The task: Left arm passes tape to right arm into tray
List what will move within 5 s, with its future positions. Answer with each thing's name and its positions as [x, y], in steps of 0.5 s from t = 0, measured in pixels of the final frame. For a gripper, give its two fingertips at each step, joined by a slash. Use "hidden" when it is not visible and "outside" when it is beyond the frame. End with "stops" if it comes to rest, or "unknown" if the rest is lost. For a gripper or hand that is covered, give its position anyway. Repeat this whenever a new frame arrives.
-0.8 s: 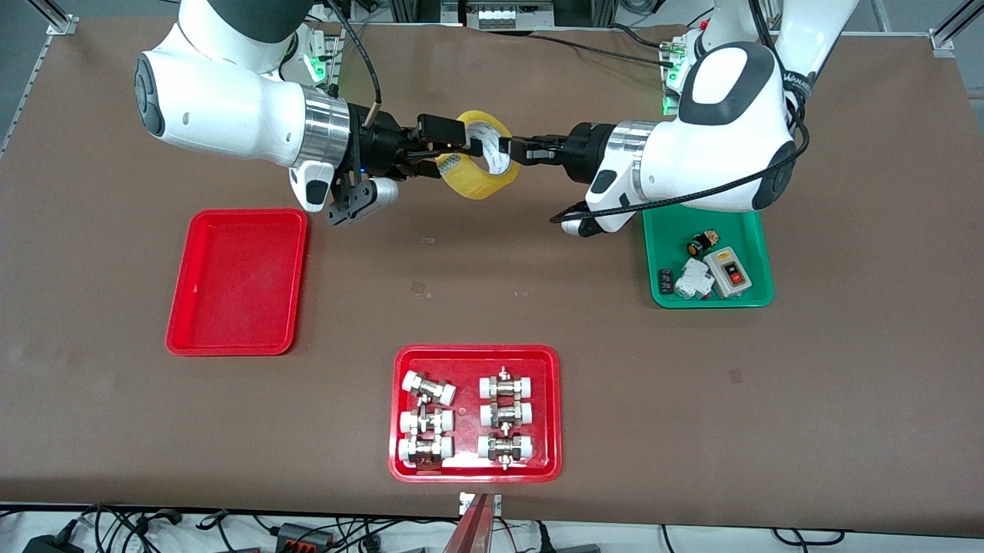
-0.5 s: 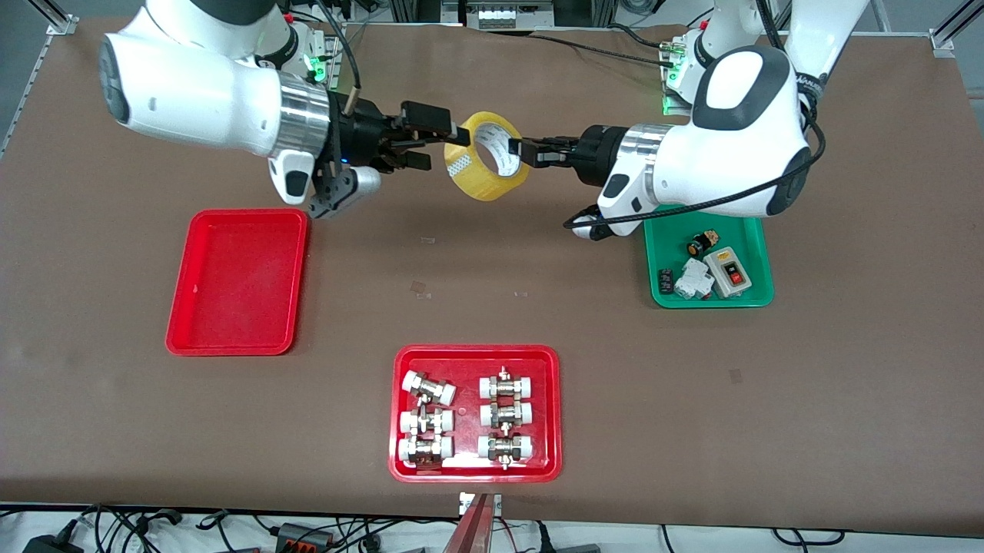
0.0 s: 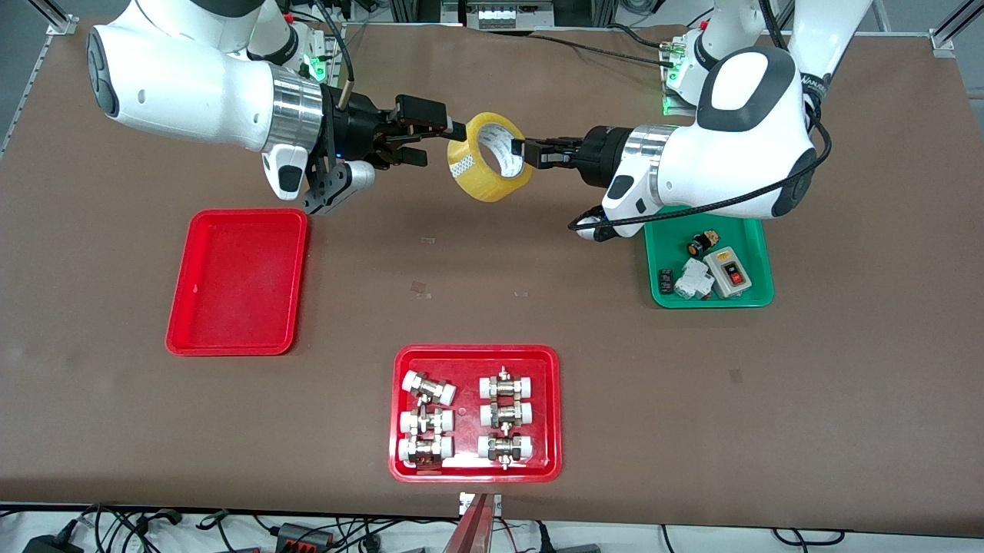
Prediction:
yellow tape roll: [490, 157] [490, 157] [490, 157] [490, 157] [490, 159] [483, 170] [412, 205] [311, 250] [240, 283] stops
robot's left gripper: [511, 147]/[521, 146] [511, 147]/[521, 146] [511, 147]/[521, 146] [512, 147]/[521, 146] [511, 145]/[522, 144] [556, 152]/[588, 146] [697, 169]/[740, 172] [766, 180]/[819, 198] [804, 159]/[866, 175] [831, 166]/[899, 177] [851, 166]/[921, 172]
robot's right gripper: [427, 159]/[464, 135] [438, 160]/[475, 137] [442, 166]/[479, 145] [457, 161]/[479, 148] [457, 161]/[479, 149] [456, 166]/[478, 155] [354, 250]/[370, 251] [223, 285]/[229, 289] [215, 284]/[220, 282] stops

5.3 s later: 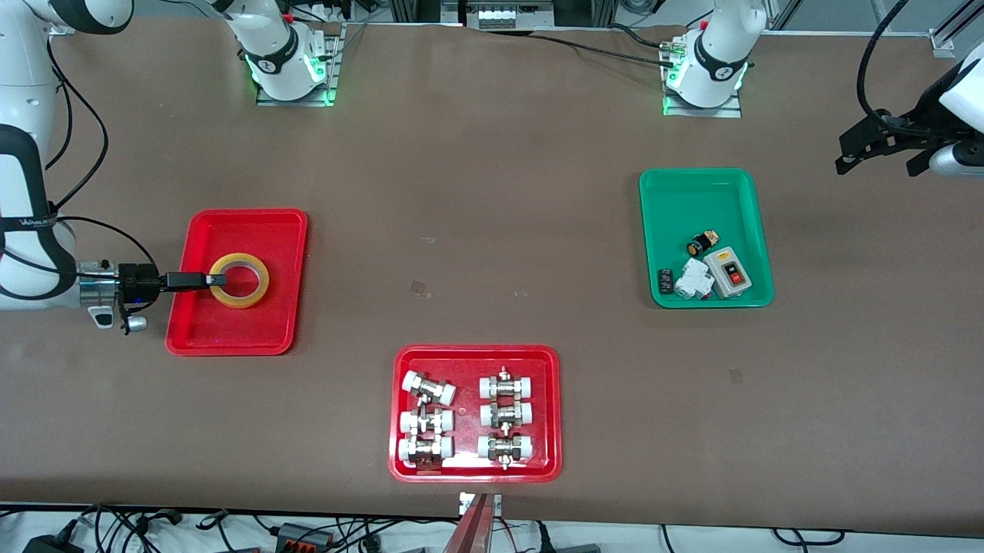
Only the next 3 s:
robot's right gripper: [217, 283]/[226, 279] [202, 281]/[225, 276] [142, 266]/[185, 266] [69, 261]/[127, 260] [40, 286]/[103, 288] [34, 246]/[97, 248] [56, 217]/[116, 219]

